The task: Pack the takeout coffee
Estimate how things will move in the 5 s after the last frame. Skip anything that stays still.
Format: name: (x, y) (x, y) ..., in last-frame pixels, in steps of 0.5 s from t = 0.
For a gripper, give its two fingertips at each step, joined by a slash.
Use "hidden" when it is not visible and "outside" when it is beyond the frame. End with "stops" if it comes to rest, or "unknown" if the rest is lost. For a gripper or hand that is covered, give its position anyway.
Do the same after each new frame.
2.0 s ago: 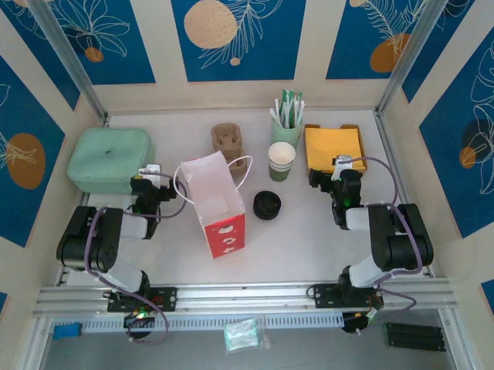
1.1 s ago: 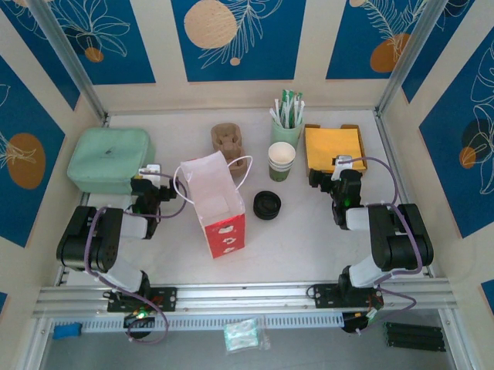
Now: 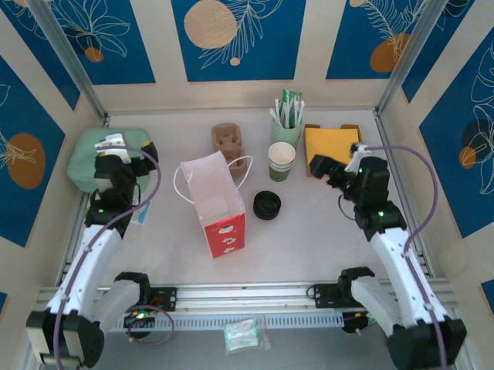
red and white paper bag: (215, 203) (215, 203) (208, 198) (181, 174) (176, 170) stops
robot's left gripper: (114, 150)/(145, 143) (101, 146)/(133, 136) (118, 154)/(148, 144) (123, 159)/(152, 150) (127, 155)/(154, 147) (181, 144)/(208, 149) (235, 171)/(263, 184) (233, 174)/(262, 186) stops
robot's right gripper: (316, 158)/(338, 166) (262, 254)/(281, 245) (232, 254)/(252, 244) (204, 213)/(224, 207) (211, 205)/(231, 198) (282, 154)/(302, 160) (289, 149)/(301, 153) (287, 149)/(298, 152) (292, 150)/(296, 151) stops

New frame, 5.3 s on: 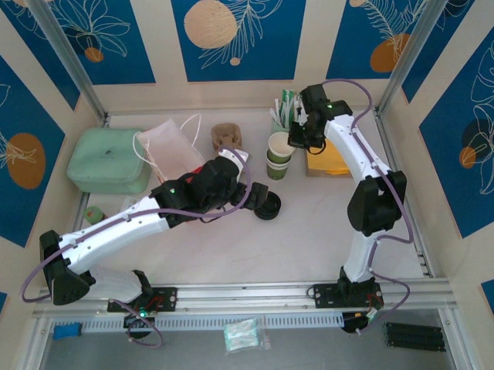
green paper cup: (281, 148) (276, 139) (251, 178) (247, 195) (254, 201) (261, 201) (261, 208) stops
black cup lid: (267, 203) (267, 203) (267, 203) (267, 203) (277, 202) (290, 201) stops
stack of black lids: (267, 207) (267, 207) (267, 207) (267, 207) (277, 205) (290, 203) stops
robot's left gripper: (234, 176)/(262, 187) (232, 178)/(260, 189) (205, 181)/(235, 188) (202, 182)/(232, 189) (205, 184)/(235, 191) (210, 185)/(240, 193) (214, 188)/(244, 196) (217, 187)/(246, 196) (220, 188)/(248, 196) (226, 191)/(254, 199) (228, 191)/(256, 199)
robot's right gripper: (295, 145)/(295, 145) (294, 135)/(295, 135) (264, 182)/(264, 182) (249, 201)/(249, 201) (265, 192)/(266, 192) (278, 192)/(278, 192) (274, 204)/(275, 204) (274, 204)/(279, 204) (280, 190)/(292, 190) (286, 194)/(299, 194) (283, 200)/(294, 199)

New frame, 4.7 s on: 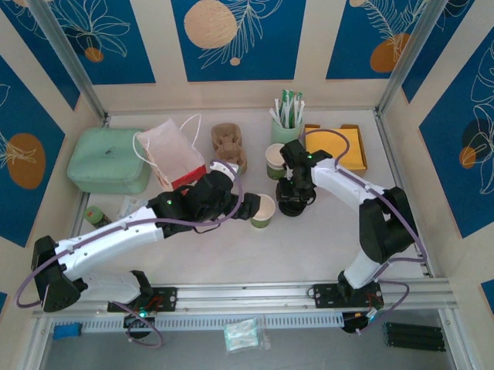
black cup lid: (293, 201) (293, 201) (293, 201) (293, 200) (293, 197) (294, 185) (294, 171) (277, 148) (262, 146) stops
robot's left gripper: (227, 191)/(255, 199) (228, 192)/(256, 199) (229, 192)/(257, 200) (229, 192)/(257, 200) (229, 192)/(257, 200) (229, 192)/(257, 200) (235, 189)/(263, 194) (235, 158)/(252, 154) (244, 149)/(249, 140) (256, 146)/(257, 135) (259, 148)/(254, 135)
robot's right gripper: (284, 199)/(296, 198) (283, 199)/(294, 199) (280, 198)/(291, 197) (280, 198)/(288, 197) (283, 198)/(285, 198) (286, 190)/(286, 190) (285, 169)/(285, 169) (275, 147)/(275, 147) (263, 147)/(263, 147) stops

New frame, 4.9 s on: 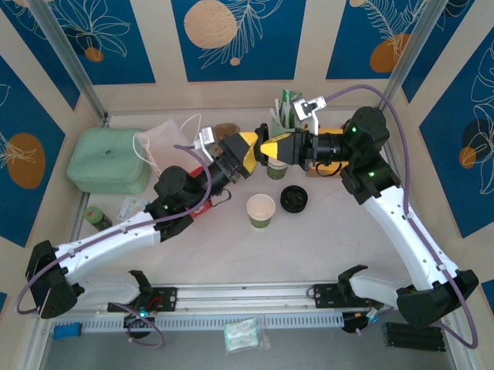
black cup lid: (262, 145) (262, 146) (262, 146) (262, 146) (262, 147) (262, 151) (262, 168) (262, 186) (265, 202) (266, 207) (266, 207)
robot's left gripper: (259, 148)/(255, 135) (259, 147)/(252, 134) (262, 147)/(256, 135) (263, 146)/(256, 135) (263, 146)/(258, 136) (261, 148)/(259, 139) (245, 149)/(260, 147) (250, 173)/(271, 180) (252, 187)/(272, 196) (253, 193)/(273, 203) (253, 195)/(273, 205)
robot's right gripper: (261, 146)/(261, 146) (261, 147)/(261, 147) (259, 148)/(259, 148) (259, 148)/(259, 148) (261, 148)/(260, 147) (276, 144)/(276, 142) (284, 175)/(290, 177) (286, 206)/(295, 210) (287, 211)/(299, 215) stops

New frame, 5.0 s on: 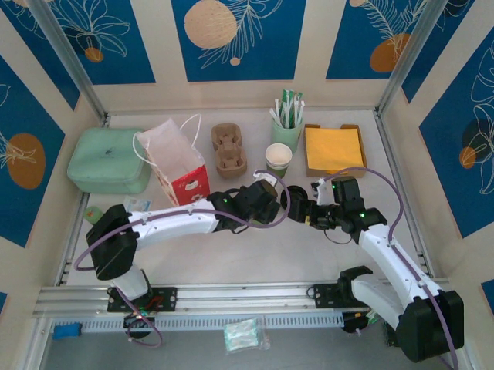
robot's left gripper: (253, 195)/(273, 205) (252, 197)/(272, 207) (253, 197)/(274, 207) (252, 196)/(278, 209) (251, 195)/(278, 207) (226, 190)/(254, 194) (227, 199)/(253, 202) (231, 202)/(256, 205) stops
robot's right gripper: (287, 212)/(299, 216) (287, 212)/(299, 216) (287, 213)/(299, 217) (287, 211)/(299, 215) (287, 209)/(299, 213) (279, 201)/(292, 204) (274, 200)/(286, 201) (274, 200)/(285, 202) (273, 202)/(284, 203) (275, 195)/(289, 197) (283, 212)/(293, 215)

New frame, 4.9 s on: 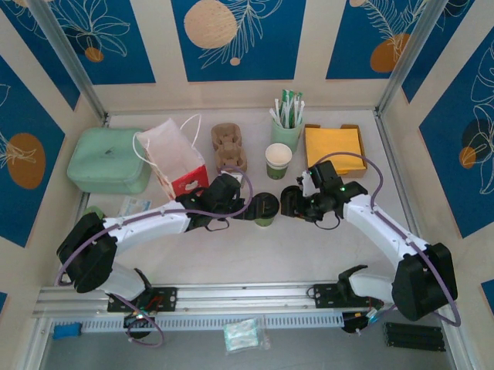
robot's left gripper: (233, 203)/(258, 206) (233, 203)/(258, 206) (234, 204)/(259, 207) (239, 197)/(264, 199) (226, 189)/(251, 189) (230, 192)/(255, 193) (232, 198)/(256, 198) (234, 197)/(258, 198) (225, 186)/(251, 187) (188, 173)/(213, 171) (184, 181)/(210, 178)
robot's right gripper: (283, 212)/(294, 215) (280, 209)/(290, 212) (278, 207)/(287, 209) (280, 203)/(291, 206) (272, 207)/(287, 210) (269, 210)/(284, 212) (269, 209)/(283, 212) (269, 202)/(285, 204) (260, 196)/(279, 192) (255, 204)/(275, 196) (256, 207)/(275, 198)

